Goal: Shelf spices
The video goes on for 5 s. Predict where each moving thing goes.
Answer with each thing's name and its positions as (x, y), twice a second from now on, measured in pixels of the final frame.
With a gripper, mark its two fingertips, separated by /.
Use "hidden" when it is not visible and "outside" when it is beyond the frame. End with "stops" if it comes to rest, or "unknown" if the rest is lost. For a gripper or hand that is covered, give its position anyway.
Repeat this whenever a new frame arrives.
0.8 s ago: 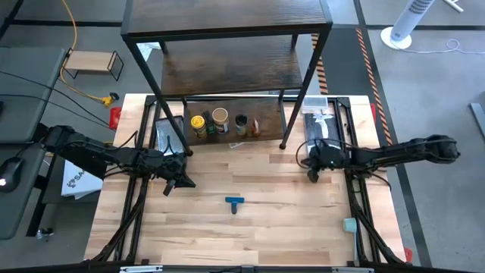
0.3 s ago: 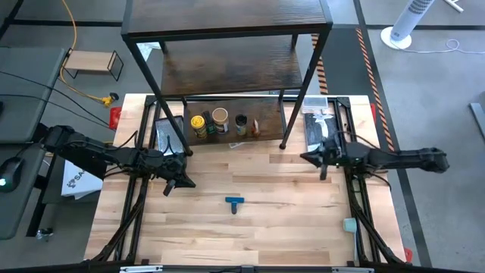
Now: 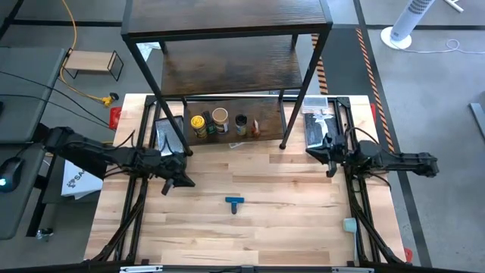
robot's left gripper: (194, 186)/(194, 186) (181, 176)/(181, 176) (181, 176)/(181, 176) (181, 175)/(181, 175) (185, 167)/(185, 167) (190, 155)/(190, 155) (189, 165)/(189, 165) stops

